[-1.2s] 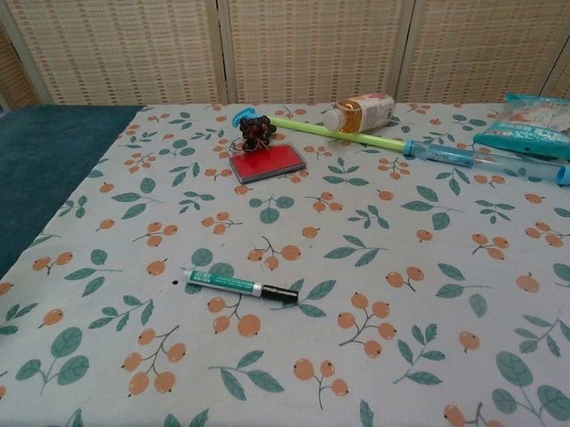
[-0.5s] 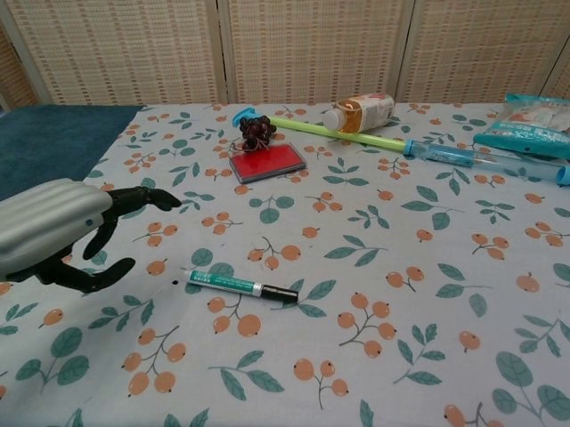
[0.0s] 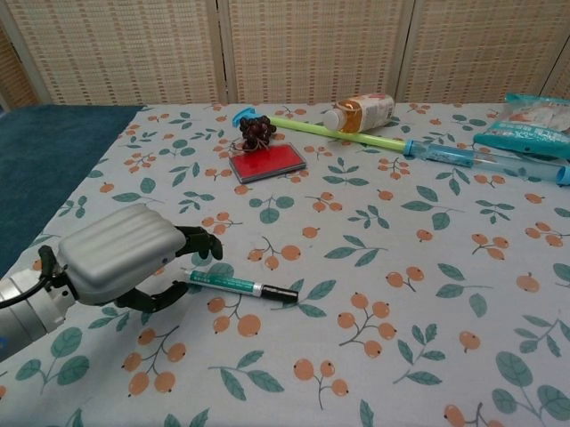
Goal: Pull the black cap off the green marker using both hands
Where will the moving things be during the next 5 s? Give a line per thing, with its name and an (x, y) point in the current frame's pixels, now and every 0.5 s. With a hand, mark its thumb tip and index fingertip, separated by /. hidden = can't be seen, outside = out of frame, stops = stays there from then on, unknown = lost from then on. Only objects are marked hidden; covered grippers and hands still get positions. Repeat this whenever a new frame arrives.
green marker: (224, 283) (225, 288) (224, 282) (206, 272) (216, 239) (232, 228) (248, 234) (254, 233) (256, 229) (253, 225) (254, 222)
black marker cap: (280, 294) (282, 291) (280, 292) (263, 277) (278, 236) (296, 222) (312, 230) (318, 234) (320, 237) (316, 232) (318, 230)
left robot hand: (185, 286)/(218, 257) (197, 295)/(221, 278) (206, 287)/(219, 272) (188, 279)/(200, 264) (198, 247)/(208, 231) (214, 237)/(224, 221) (229, 243)/(239, 227) (235, 240)/(245, 225) (237, 234)/(247, 220) (234, 230)/(243, 215) (235, 227)/(245, 213)
right robot hand: outside outside outside (549, 257)/(504, 151) (397, 254)/(369, 189) (321, 250)/(305, 213) (314, 244)/(305, 222) (317, 242)/(311, 224) (318, 243)/(314, 228) (320, 242)/(315, 224) (319, 245)/(311, 223)

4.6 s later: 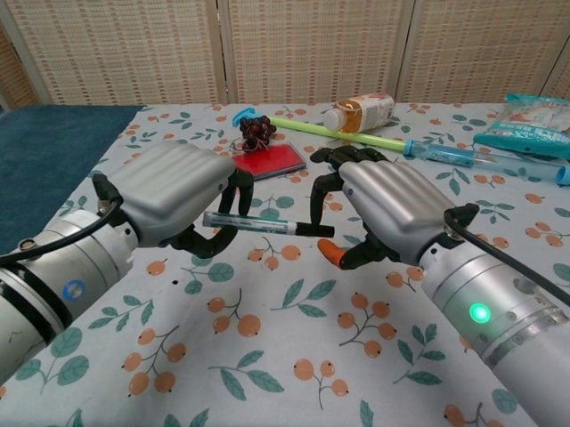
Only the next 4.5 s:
green marker: (252, 224) (255, 222) (258, 225) (259, 225) (257, 222) (253, 218) (241, 219) (233, 240) (230, 259) (229, 264)
black marker cap: (315, 230) (318, 230) (323, 233) (324, 232) (325, 230) (327, 228) (347, 231) (342, 241) (329, 244) (326, 242)
left robot hand: (233, 229)/(242, 214) (236, 226)/(245, 213) (239, 229)/(248, 215) (240, 229)/(248, 215) (237, 225)/(246, 212) (233, 222)/(242, 209) (219, 223)/(228, 210) (212, 244)/(226, 228) (201, 248)/(225, 202) (190, 238)/(222, 166)
right robot hand: (321, 242)/(315, 223) (318, 246)/(309, 223) (317, 244)/(312, 225) (316, 240)/(314, 225) (318, 238)/(317, 223) (321, 236)/(321, 221) (342, 239)/(341, 225) (358, 244)/(343, 207) (401, 238)/(370, 173) (440, 230)/(404, 153)

